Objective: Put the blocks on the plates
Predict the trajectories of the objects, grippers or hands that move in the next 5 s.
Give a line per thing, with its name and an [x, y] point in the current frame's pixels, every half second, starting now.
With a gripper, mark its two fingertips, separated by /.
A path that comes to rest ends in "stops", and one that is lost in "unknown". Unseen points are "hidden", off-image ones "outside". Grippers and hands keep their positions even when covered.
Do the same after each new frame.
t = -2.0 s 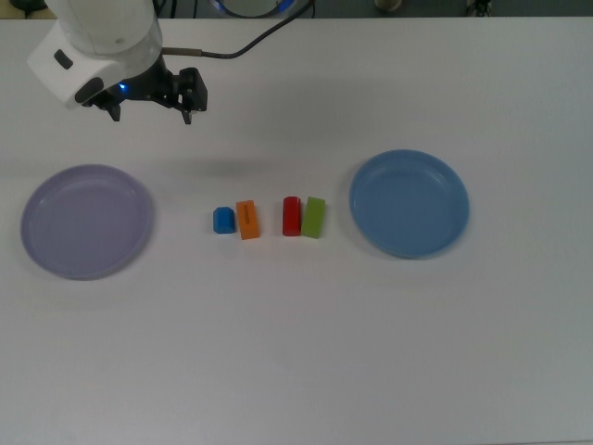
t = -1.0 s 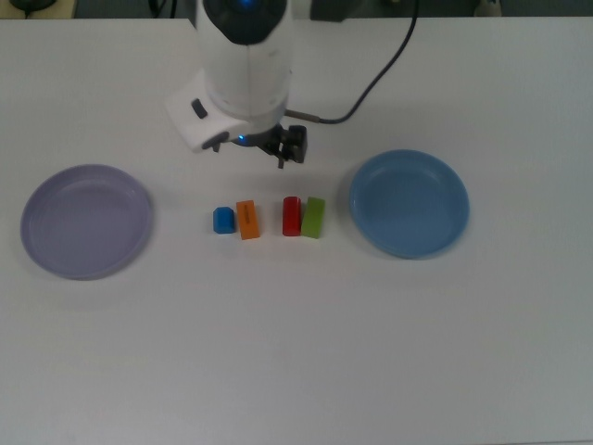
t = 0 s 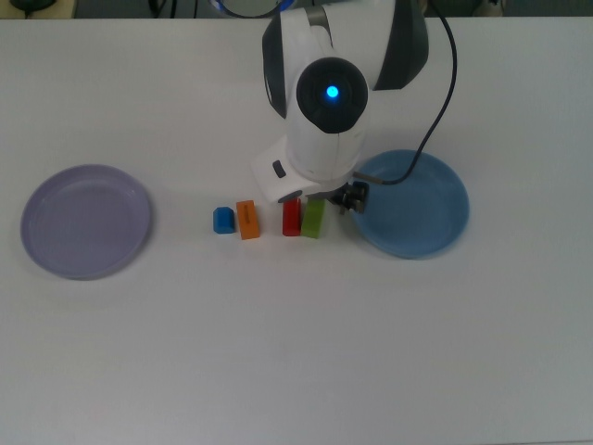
green rectangular block: [313, 217] [313, 217] [313, 217] [313, 217] [313, 218] [331, 215] [378, 204] [401, 198] [396, 205] stops
red cylinder block: [292, 216] [292, 216] [292, 216] [289, 216] [283, 216] [286, 216] [298, 217] [314, 218] [320, 219] [307, 218] [296, 217]
gripper: [291, 191]/[343, 208] [297, 205]/[347, 222] [305, 210]/[340, 222] [305, 211]/[338, 222] [306, 216]/[325, 222] [311, 216]/[329, 222] [373, 198]/[393, 202] [391, 196]/[410, 198] [378, 199]/[424, 204] [306, 210]/[361, 216] [234, 218]/[289, 211]

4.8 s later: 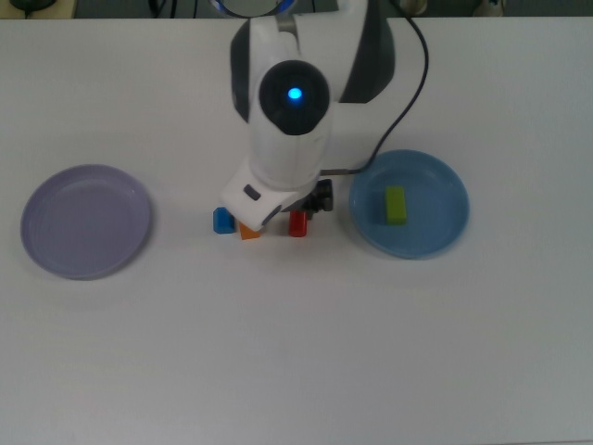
orange rectangular block: [247, 220] [247, 220] [248, 220] [245, 220] [240, 219] [239, 217] [240, 217] [253, 216] [304, 207] [363, 200] [375, 206]
small blue block: [223, 220] hidden hidden hidden hidden hidden hidden hidden [202, 211] stops
gripper: [250, 217]/[305, 214] [228, 218]/[282, 210] [225, 218]/[274, 210] [235, 217]/[256, 214] [227, 217]/[261, 213] [217, 217]/[268, 210] [223, 217]/[257, 213] [231, 217]/[250, 215] [298, 203]/[317, 198] [355, 193]/[372, 186] [351, 196]/[387, 180]

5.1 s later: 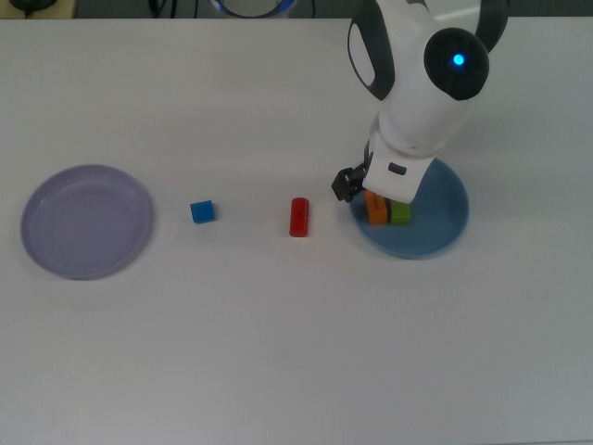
red cylinder block: [299, 217] [301, 217] [303, 217] [303, 217] [300, 218] [264, 217] [161, 209] [115, 207] [100, 212] [94, 207] [78, 199]
gripper: [349, 196]/[390, 178] [294, 197]/[348, 198] [278, 199]/[332, 205] [275, 209]/[327, 215] [282, 215]/[311, 218] [271, 218]/[291, 221] [134, 200]/[151, 208] [111, 199]/[129, 208] [92, 192]/[134, 211] [165, 199]/[219, 206] [175, 208]/[228, 203]

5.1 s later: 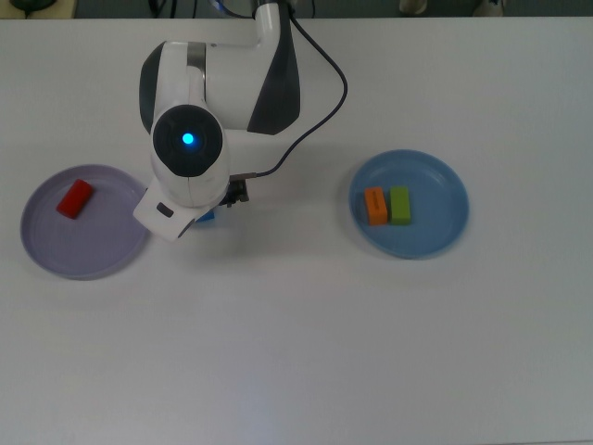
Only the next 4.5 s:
small blue block: [202, 211] hidden hidden [115, 182] [98, 200] stops
gripper: [173, 209]/[227, 202] [178, 213]/[223, 205] [190, 212]/[212, 208] [143, 190]/[167, 189] [92, 197]/[116, 200] [71, 194]/[125, 201] [78, 179]/[139, 184] [132, 168]/[198, 166] [133, 168]/[198, 167] unknown

